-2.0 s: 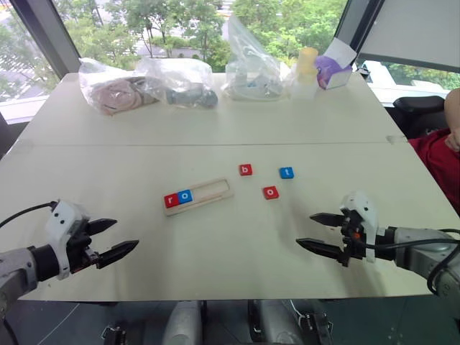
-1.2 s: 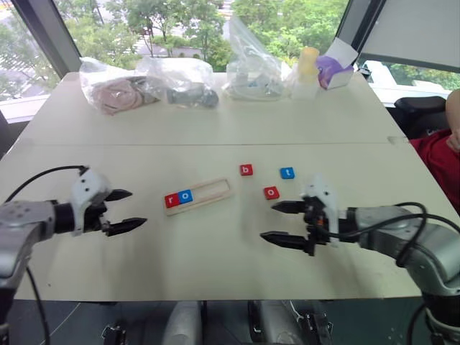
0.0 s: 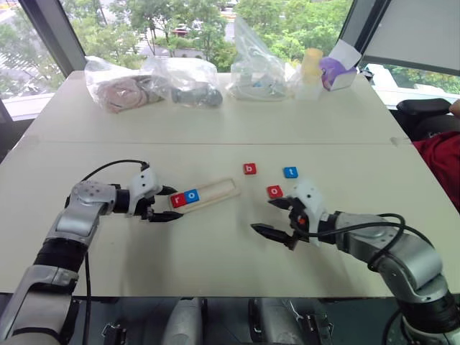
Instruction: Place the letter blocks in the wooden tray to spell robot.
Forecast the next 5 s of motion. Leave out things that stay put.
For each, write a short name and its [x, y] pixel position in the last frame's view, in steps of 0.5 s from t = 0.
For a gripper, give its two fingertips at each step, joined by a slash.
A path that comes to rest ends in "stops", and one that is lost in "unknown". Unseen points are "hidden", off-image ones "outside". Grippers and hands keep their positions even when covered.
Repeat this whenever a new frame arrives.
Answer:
wooden tray: [205, 196] [220, 207] [218, 207] stops
red letter r block: [178, 200] [193, 204] [191, 205] stops
blue letter o block: [191, 196] [207, 204] [205, 204] stops
red letter b block: [249, 169] [247, 168] [247, 168] [247, 168] [241, 167] [270, 176] [307, 193] [299, 204] [301, 205] [302, 205] [267, 191]
blue letter t block: [290, 172] [287, 172] [287, 172] [286, 170] [281, 170] stops
left gripper: [178, 191]/[184, 214] [195, 195]/[194, 220] [193, 193]/[191, 221] [164, 153]/[176, 183] [161, 156]/[181, 182] [183, 167]/[199, 196] [213, 183]/[223, 217] [213, 183]/[222, 216] [196, 186]/[203, 218] [178, 188]/[185, 220] [160, 189]/[169, 220]
right gripper: [267, 201]/[250, 225] [287, 203]/[268, 221] [284, 187]/[262, 205] [248, 157]/[230, 171] [243, 160]/[230, 171] [272, 171]/[262, 177] [313, 183]/[301, 186] [313, 183]/[294, 185] [309, 188]/[296, 201] [305, 194]/[297, 218] [269, 182]/[265, 201]

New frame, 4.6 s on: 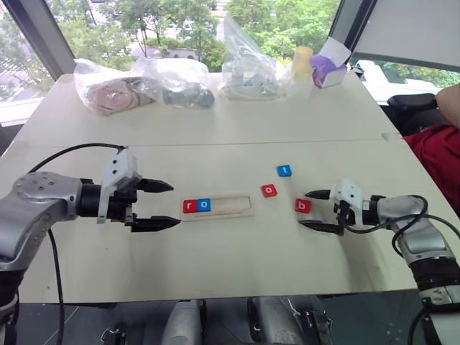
red letter b block: [303, 206] [258, 187] [220, 194] [221, 200] [221, 203] [220, 202] stops
red letter o block: [269, 190] [266, 190] hidden hidden hidden hidden [272, 190] [272, 190] [273, 192] [291, 195] [302, 200]
left gripper: [174, 188]/[181, 221] [157, 190]/[166, 220] [156, 189]/[167, 218] [158, 193]/[169, 223] [163, 189]/[175, 220] [172, 183]/[184, 214] [181, 178]/[193, 209] [216, 174]/[223, 206] [216, 178]/[225, 208] [217, 177]/[225, 208] [212, 178]/[219, 209]
right gripper: [304, 195]/[298, 221] [260, 179]/[256, 196] [220, 187]/[219, 202] [222, 192]/[220, 207] [235, 188]/[229, 203] [255, 177]/[241, 194] [275, 166]/[254, 184] [275, 180]/[258, 193] [275, 186]/[265, 194] [295, 175]/[276, 185] [308, 170]/[285, 185]

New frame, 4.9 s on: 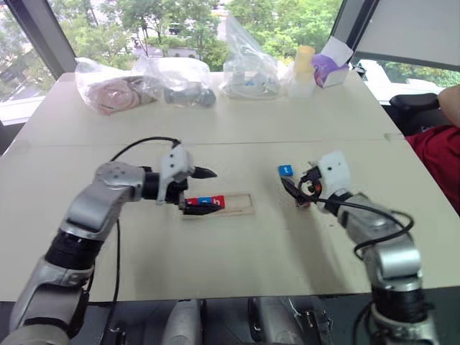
red letter o block: [302, 201] [300, 200] [298, 201] [272, 202] [243, 202] [229, 201] stops
blue letter t block: [285, 170] [282, 170] [282, 170] [282, 170] [282, 170] [282, 170] [282, 170] [287, 171] [294, 178] [301, 186] [303, 203]
left gripper: [218, 175]/[224, 207] [190, 187]/[198, 219] [183, 188]/[191, 221] [178, 190]/[186, 222] [172, 192]/[181, 224] [170, 193]/[179, 224] [171, 191]/[180, 223] [199, 178]/[208, 211] [214, 173]/[221, 205] [217, 177]/[224, 208] [224, 187]/[227, 219]
right gripper: [308, 166]/[280, 178] [309, 186]/[303, 213] [298, 193]/[295, 210] [273, 195]/[271, 210] [243, 195]/[242, 210] [229, 193]/[228, 209] [228, 183]/[229, 212] [295, 152]/[272, 165] [298, 170]/[281, 176] [303, 180]/[291, 186] [302, 197]/[285, 206]

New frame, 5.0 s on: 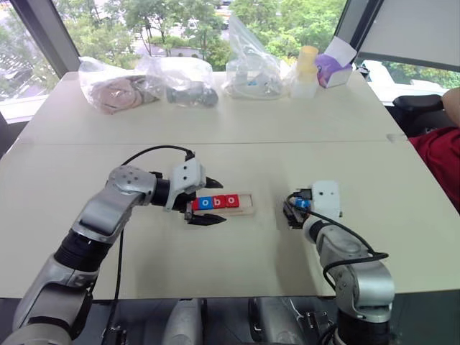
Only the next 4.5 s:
blue letter t block: [303, 203] [304, 205] [304, 205] [286, 201] [253, 194] [248, 198] stops
left gripper: [224, 187]/[227, 219] [200, 184]/[205, 217] [187, 181]/[194, 213] [177, 184]/[186, 215] [171, 193]/[179, 224] stops
right gripper: [302, 197]/[285, 206] [313, 186]/[297, 207] [309, 192]/[297, 212] [287, 195]/[281, 208] [253, 188]/[251, 202] [248, 190]/[247, 207] [248, 187]/[247, 211] [261, 176]/[257, 203] [256, 171]/[250, 199] [260, 166]/[253, 193]

